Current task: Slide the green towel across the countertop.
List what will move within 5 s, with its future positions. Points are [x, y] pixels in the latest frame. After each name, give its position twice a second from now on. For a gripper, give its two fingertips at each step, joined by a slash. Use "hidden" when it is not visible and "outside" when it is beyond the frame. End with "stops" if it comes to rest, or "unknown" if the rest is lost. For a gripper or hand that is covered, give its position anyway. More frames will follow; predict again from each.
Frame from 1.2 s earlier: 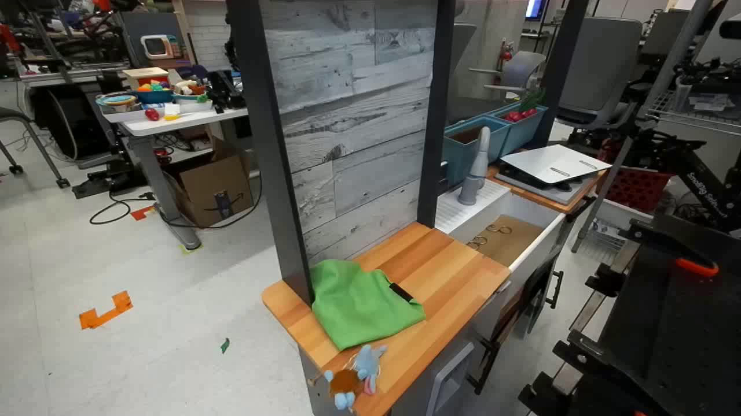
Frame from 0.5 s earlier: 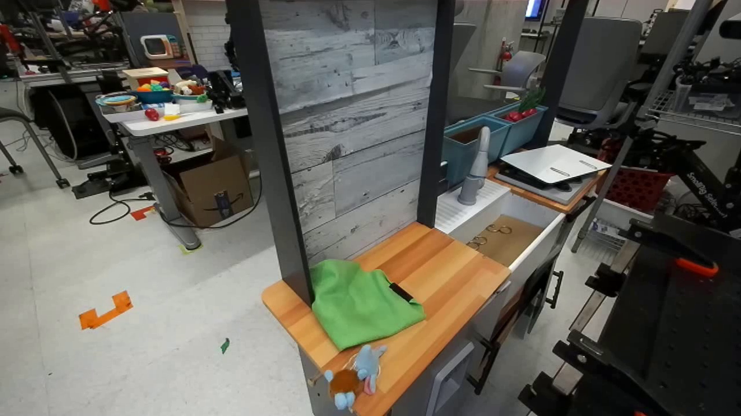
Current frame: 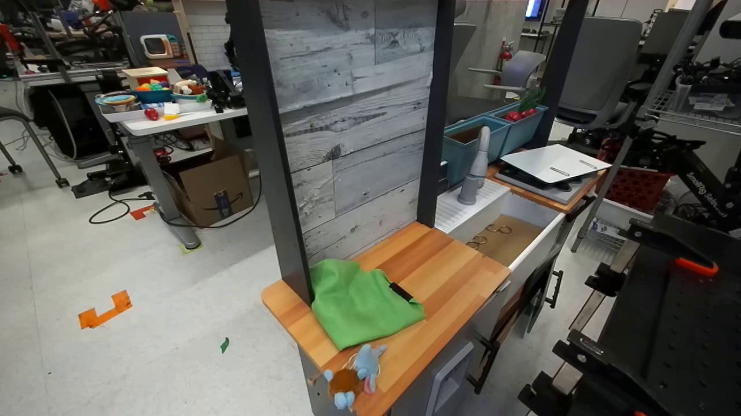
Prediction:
gripper: outside [600, 71]/[584, 90] [498, 122]/[473, 145] [484, 132]/[457, 156] [483, 142]/[459, 170] [440, 199]/[419, 235] [399, 233]/[376, 271] [391, 273]/[370, 313] [369, 286]/[350, 328] [365, 294]/[346, 334] [372, 293]/[353, 330]

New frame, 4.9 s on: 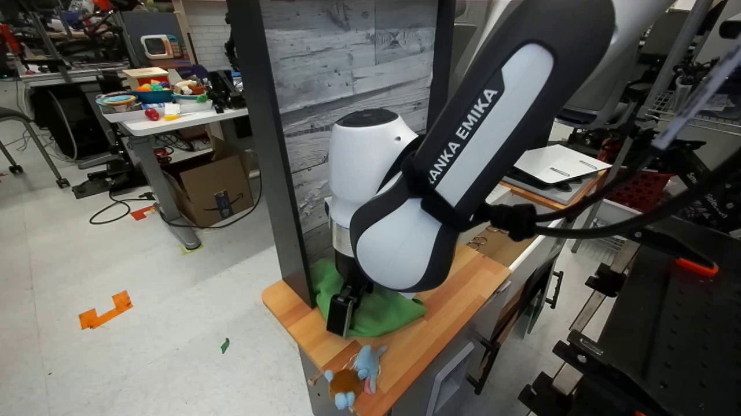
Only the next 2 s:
green towel: [362, 300] [384, 288] [419, 271] [453, 256] [464, 253]
gripper: [368, 292]/[348, 330] [390, 290]/[372, 325] [426, 274]/[406, 301] [467, 258]/[446, 278] [489, 238]/[469, 259]

